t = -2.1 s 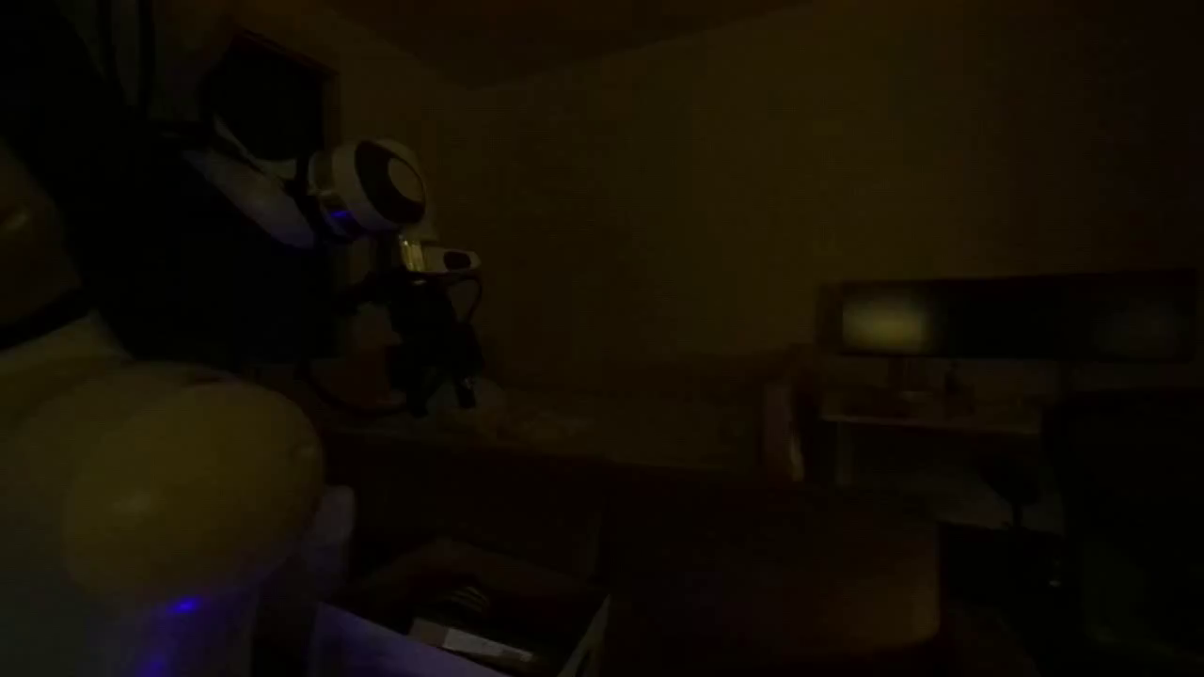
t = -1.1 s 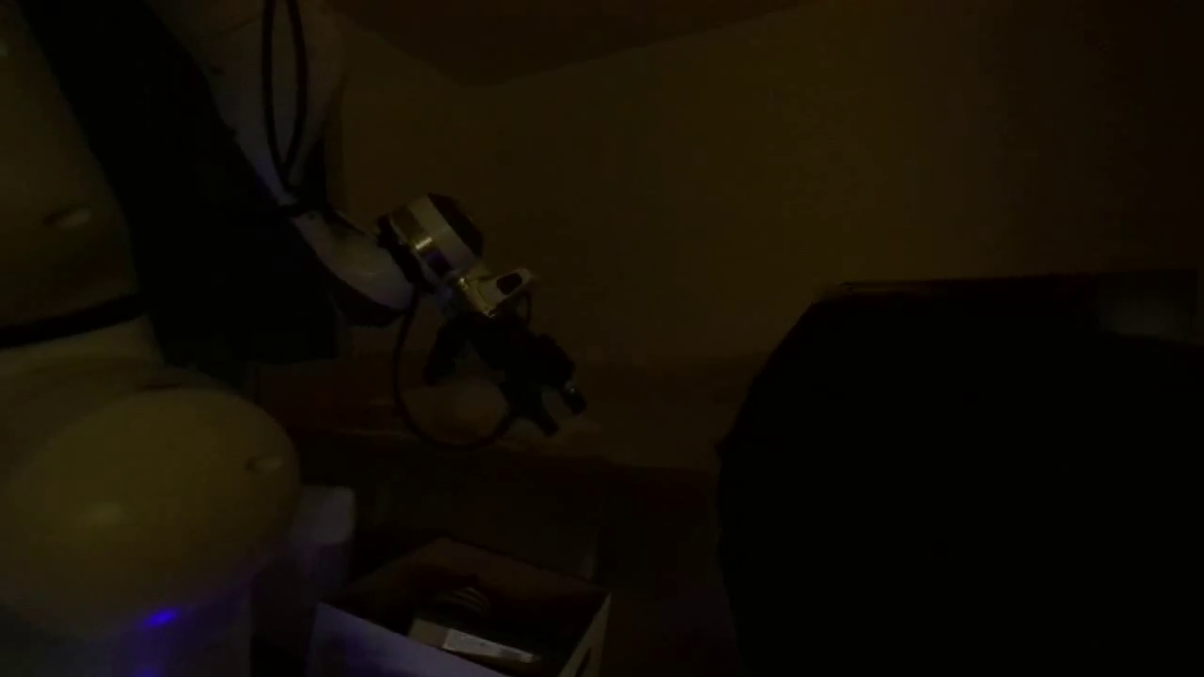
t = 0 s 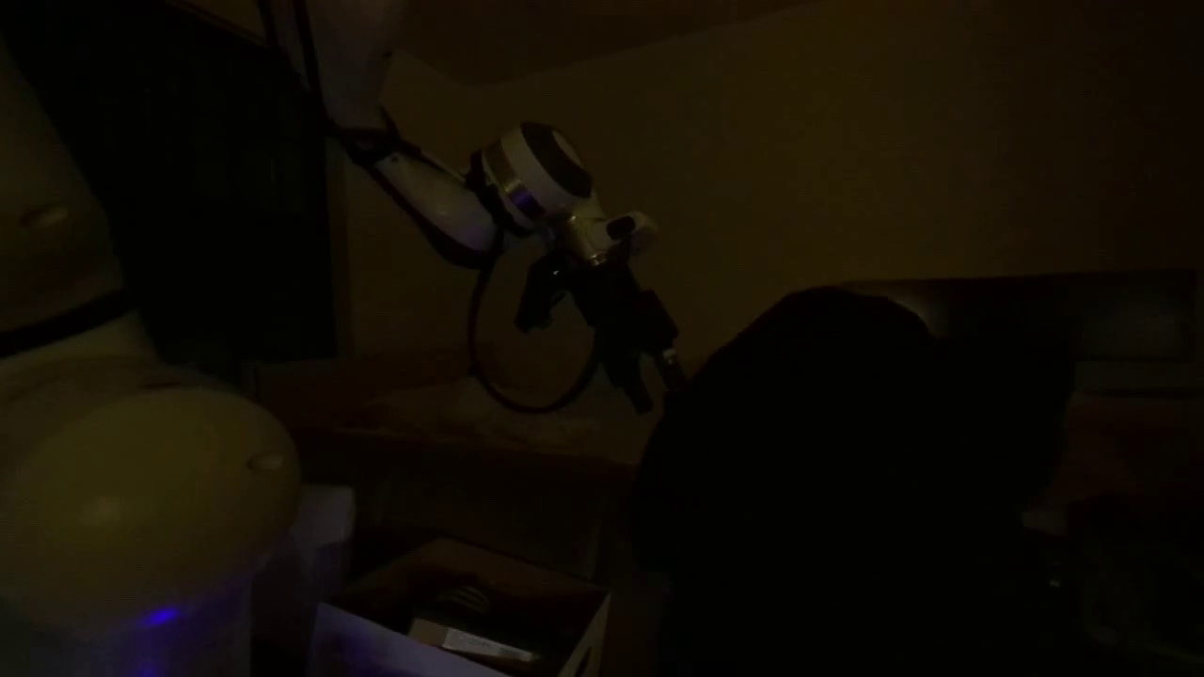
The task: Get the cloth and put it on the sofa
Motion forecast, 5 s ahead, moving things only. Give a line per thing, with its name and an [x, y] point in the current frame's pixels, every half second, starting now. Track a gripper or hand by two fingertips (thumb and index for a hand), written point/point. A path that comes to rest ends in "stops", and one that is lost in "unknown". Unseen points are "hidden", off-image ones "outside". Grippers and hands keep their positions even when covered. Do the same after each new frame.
black cloth: [852, 485] [857, 482] [843, 472] [854, 473] [872, 467] [891, 461] [905, 469] [915, 487] [880, 488] [813, 529] [798, 545]
human hand: [880, 367]/[831, 327] [893, 369]/[844, 331] [895, 357]/[848, 320] [888, 355]/[844, 319] [906, 344]/[860, 307] [925, 332]/[877, 295] [940, 346]/[891, 309] [952, 380]/[903, 345] [912, 379]/[863, 346] [865, 431]/[835, 452] [844, 434]/[821, 474]
gripper: [677, 387]/[648, 409] [717, 419]/[689, 443] [736, 462]/[706, 484] [735, 448]/[704, 468] [766, 442]/[732, 464] [803, 469]/[770, 488] [788, 478]/[772, 486] [739, 462]/[738, 462] [726, 426]/[723, 427] [768, 392]/[750, 409] [801, 395]/[779, 438]

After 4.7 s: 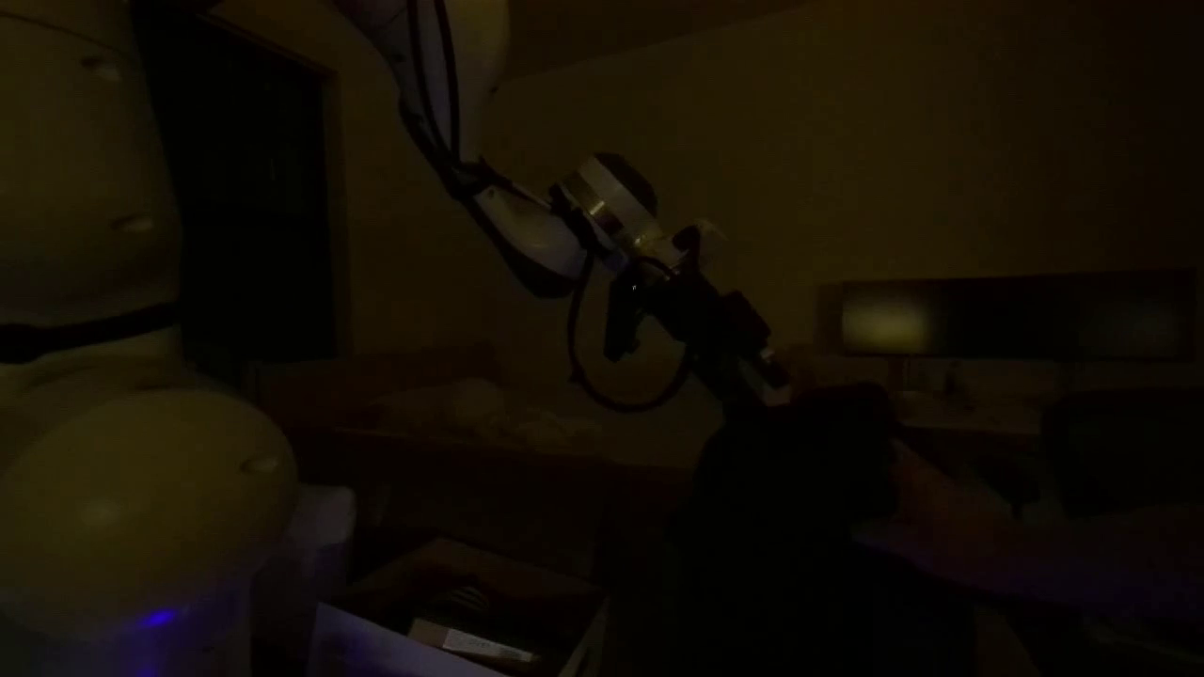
black cloth: [790, 545] [803, 545] [784, 549] [777, 556] [749, 560] [675, 535] [586, 478] [483, 421] [428, 427] [420, 452] [425, 473]
human hand: [850, 451]/[828, 493] [841, 425]/[818, 465] [820, 429]/[797, 468] [816, 444]/[797, 483] [870, 522]/[858, 557] [942, 615]/[935, 643] outside outside outside outside outside
gripper: [784, 384]/[765, 412] [800, 407]/[778, 450] [772, 427]/[746, 463] [761, 448]/[744, 465] [741, 465]/[735, 468] [670, 398]/[664, 400] [593, 285]/[586, 287] [499, 207]/[492, 210] [436, 215]/[428, 217] [425, 285]/[417, 287] [433, 314]/[426, 316]

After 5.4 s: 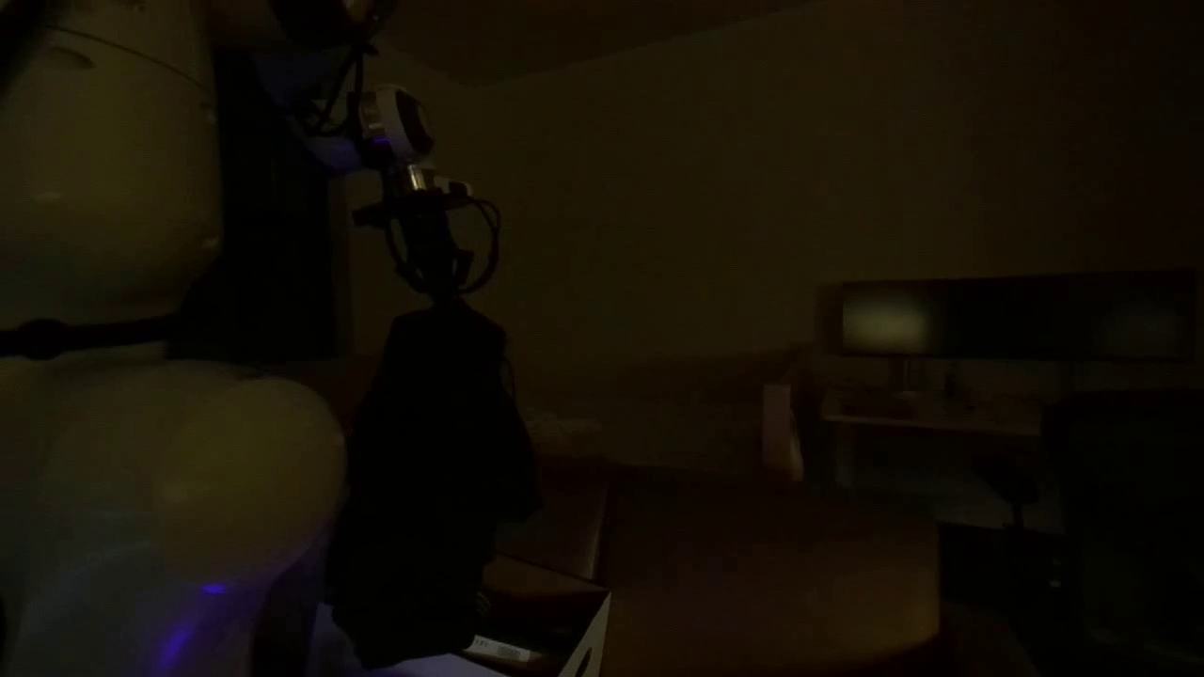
black cloth: [429, 489] [438, 511] [451, 532] [462, 549] [458, 561] [456, 581] stops
gripper: [455, 311]/[448, 313] [466, 346]/[459, 347] [480, 405]/[473, 406] [532, 434]/[525, 436] [493, 471]/[486, 472] [452, 518]/[444, 518] [440, 600]/[432, 600] [447, 596]/[431, 596] [462, 548]/[424, 549] [477, 466]/[429, 469] [508, 429]/[462, 432]

